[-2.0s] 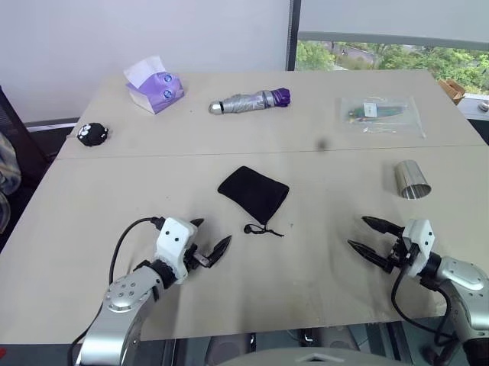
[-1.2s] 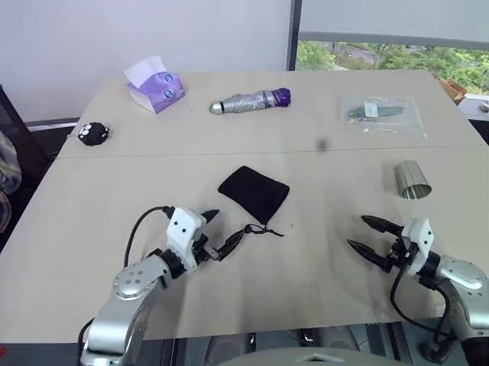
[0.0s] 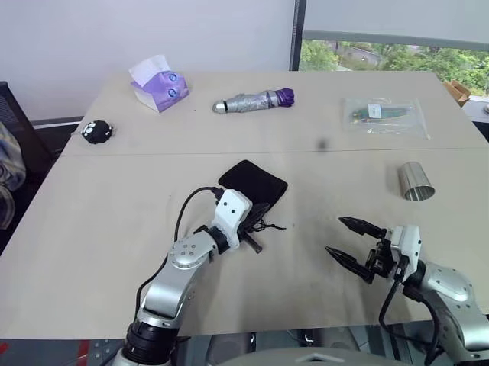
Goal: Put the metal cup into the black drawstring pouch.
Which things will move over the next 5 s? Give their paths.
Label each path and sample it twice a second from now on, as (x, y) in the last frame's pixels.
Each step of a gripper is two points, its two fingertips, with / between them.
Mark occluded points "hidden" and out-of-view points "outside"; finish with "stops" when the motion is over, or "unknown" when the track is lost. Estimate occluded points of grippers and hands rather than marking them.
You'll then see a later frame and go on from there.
black drawstring pouch: (254, 187) (254, 187) (254, 187) (254, 187) (254, 187) (251, 184) (250, 183) (246, 178) (266, 178) (277, 177) (281, 175)
metal cup: (414, 181) (414, 181) (414, 181) (414, 181) (414, 181) (414, 181) (414, 181) (414, 181) (414, 181) (412, 182) (383, 186)
left gripper: (266, 202)/(270, 204) (262, 185)/(265, 188) (261, 185)/(264, 188) (261, 200)/(277, 216) (264, 195)/(288, 212) (241, 190)/(270, 204) (241, 188)/(267, 201) (253, 193)/(258, 194) (269, 185)/(273, 187) (279, 180)/(282, 182) (282, 177)/(285, 179)
right gripper: (325, 246)/(338, 217) (366, 224)/(391, 213) (401, 203)/(432, 203) (341, 249)/(359, 224) (350, 257)/(364, 228) (351, 255)/(364, 225) (350, 255)/(364, 225) (352, 248)/(369, 220) (394, 211)/(414, 199) (412, 192)/(427, 187) (388, 195)/(398, 187)

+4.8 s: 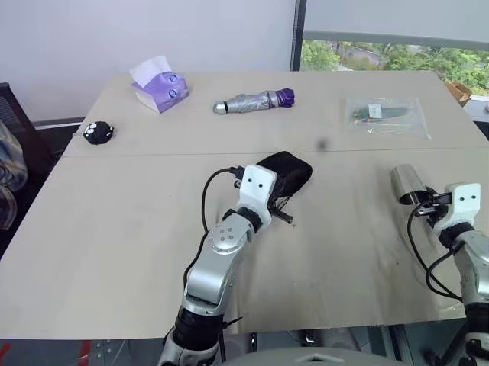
black drawstring pouch: (282, 175) (280, 175) (277, 175) (266, 165) (269, 159) (270, 161) (278, 158) (274, 156) (298, 152) (291, 160) (294, 155)
metal cup: (408, 185) (333, 189) (304, 193) hidden hidden hidden hidden hidden hidden hidden hidden
left gripper: (282, 176)/(286, 178) (281, 177)/(285, 180) (280, 177)/(284, 179) (280, 175)/(284, 177) (283, 173)/(287, 175) (272, 153)/(277, 156) (278, 142)/(283, 144) (271, 142)/(276, 144) (286, 135)/(308, 151) (297, 111)/(318, 138) (309, 130)/(315, 134)
right gripper: (412, 194)/(423, 187) (340, 197)/(348, 187) (311, 199)/(317, 188) (289, 181)/(294, 173) (285, 164)/(291, 156) (307, 179)/(323, 166) (272, 195)/(289, 178) (304, 179)/(309, 174) (317, 112)/(320, 107) (291, 119)/(293, 115) (295, 97)/(298, 92)

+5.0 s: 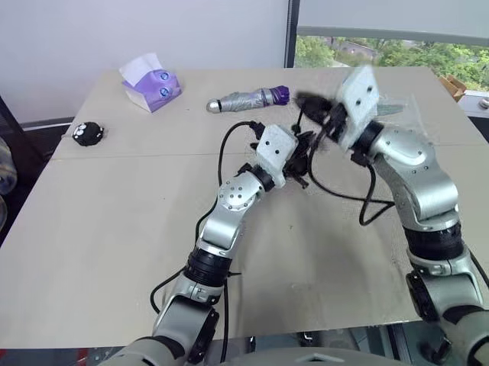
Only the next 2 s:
black drawstring pouch: (294, 155) (288, 161) (286, 165) (288, 159) (290, 154)
left gripper: (309, 131)/(315, 135) (307, 108)/(321, 114) (307, 99)/(322, 108) (308, 112)/(318, 118) (308, 124)/(314, 128)
right gripper: (295, 99)/(298, 95) (300, 63)/(303, 56) (304, 46)/(307, 42) (326, 25)/(329, 23) (348, 4)/(351, 4)

